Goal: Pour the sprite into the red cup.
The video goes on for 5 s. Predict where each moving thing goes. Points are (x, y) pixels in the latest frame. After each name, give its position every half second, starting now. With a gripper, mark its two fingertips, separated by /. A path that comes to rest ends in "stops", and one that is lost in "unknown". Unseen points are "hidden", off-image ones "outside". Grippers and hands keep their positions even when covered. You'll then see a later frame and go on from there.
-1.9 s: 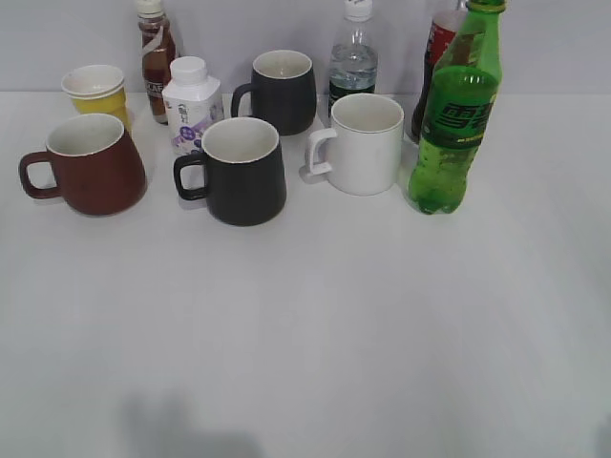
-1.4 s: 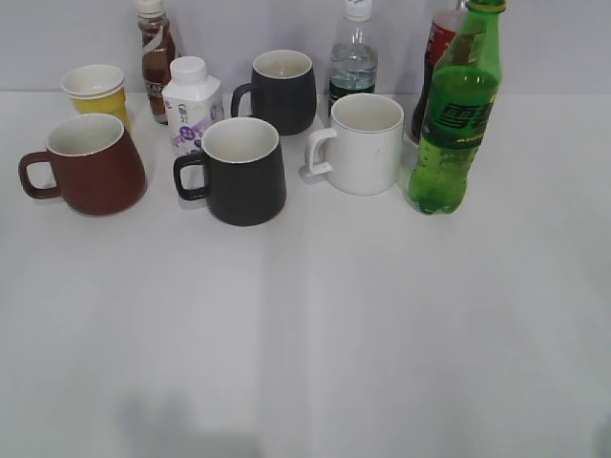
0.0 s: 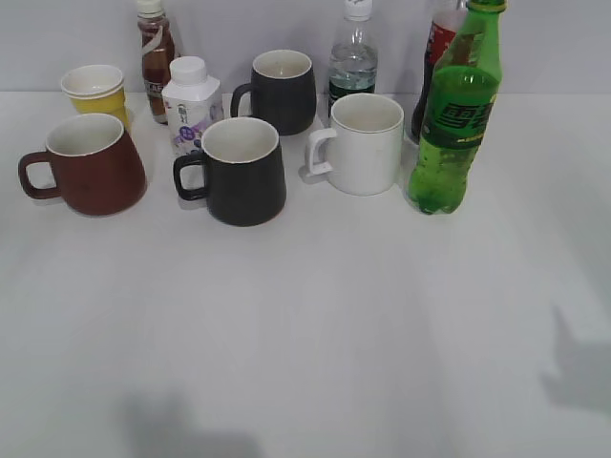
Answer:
red mug: (89, 164) (89, 164) (89, 164) (90, 164) (93, 161) (93, 154) (66, 147) (65, 155) (114, 184) (188, 212) (237, 203)
green sprite bottle: (458, 109) (458, 109) (458, 109) (458, 109) (458, 109) (458, 109) (457, 108) (458, 105) (467, 93) (464, 47) (421, 31)
robot's left gripper: outside outside outside/(23, 177) (17, 175)/(43, 176) (41, 162)/(65, 162) (58, 159)/(65, 159) (17, 136)/(24, 137) (21, 128)/(28, 130) (59, 144)/(66, 147) (150, 166)/(156, 170) (199, 164)/(205, 168)
robot's right gripper: outside outside outside outside (603, 145)/outside (498, 160)/(552, 142) (424, 165)/(474, 152) (418, 165)/(464, 156) (420, 148)/(450, 142) (433, 98)/(466, 82) (396, 92)/(421, 60)

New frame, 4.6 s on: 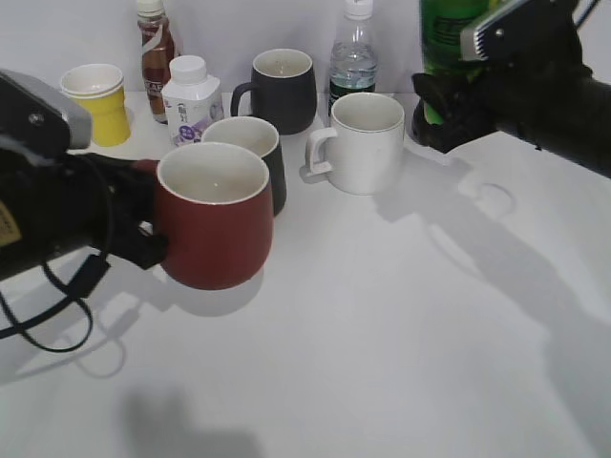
red mug: (208, 216) (249, 199) (275, 218) (278, 225) (282, 233) (285, 243) (285, 257) (285, 258) (285, 260) stops
green sprite bottle: (456, 24) (408, 34) (388, 58) (380, 91) (375, 120) (376, 130) (379, 119) (379, 117) (379, 115) stops
robot's left gripper: (168, 171)/(174, 175) (213, 158)/(218, 161) (239, 168)/(244, 172) (240, 165)/(245, 169) (251, 173)/(255, 178) (260, 179)/(264, 184) (263, 190)/(267, 196) (263, 191)/(267, 197) stops
robot's right gripper: (422, 82)/(454, 59) (388, 95)/(411, 60) (380, 102)/(395, 60) (394, 116)/(399, 74) (398, 117)/(398, 76) (400, 115)/(397, 76) (399, 102)/(396, 63) (399, 97)/(395, 58) (403, 90)/(399, 52) stops

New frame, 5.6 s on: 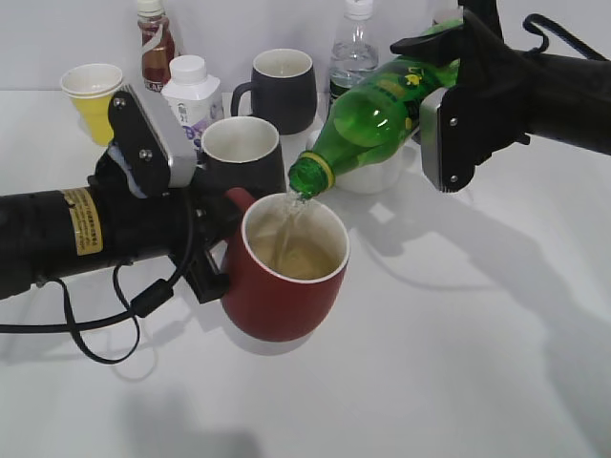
red mug: (284, 265) (284, 250) (251, 185) (121, 111) (69, 120) (99, 158) (105, 162) (111, 166) stops
green sprite bottle: (381, 112) (379, 105) (391, 43) (461, 9) (495, 14) (484, 62) (479, 73) (474, 85) (480, 97) (479, 102) (477, 104)
robot's left gripper: (263, 196)/(267, 203) (259, 186)/(264, 192) (218, 141)/(223, 145) (73, 75)/(80, 76) (25, 114)/(32, 115) (60, 150)/(66, 150) (67, 153)/(74, 154) (50, 156)/(80, 161) (42, 185)/(73, 188) (31, 194)/(62, 197) (23, 164)/(54, 168)
robot's right gripper: (402, 87)/(399, 49) (401, 87)/(400, 47) (393, 92)/(409, 53) (424, 26)/(457, 7) (458, 50)/(491, 46) (442, 113)/(472, 110) (440, 122)/(470, 118) (432, 132)/(462, 126) (437, 146)/(467, 141) (426, 147)/(474, 139) (441, 184)/(492, 176)

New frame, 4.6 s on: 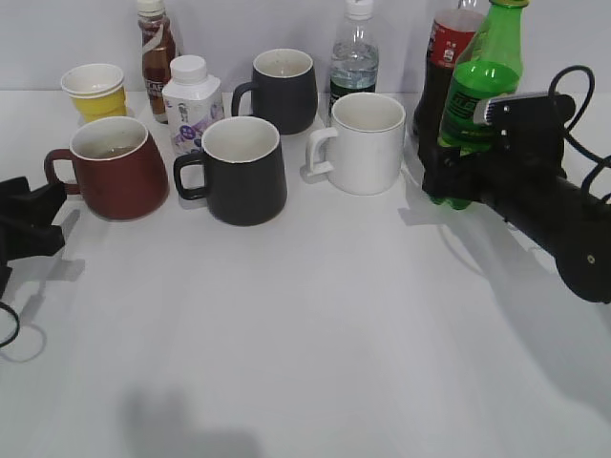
robot's left gripper: (30, 187)/(62, 191) (17, 165)/(48, 167) outside/(36, 192) outside outside stops
robot's right gripper: (426, 151)/(475, 143) (447, 200)/(498, 191) (467, 237)/(519, 229) (583, 293)/outside outside outside stops

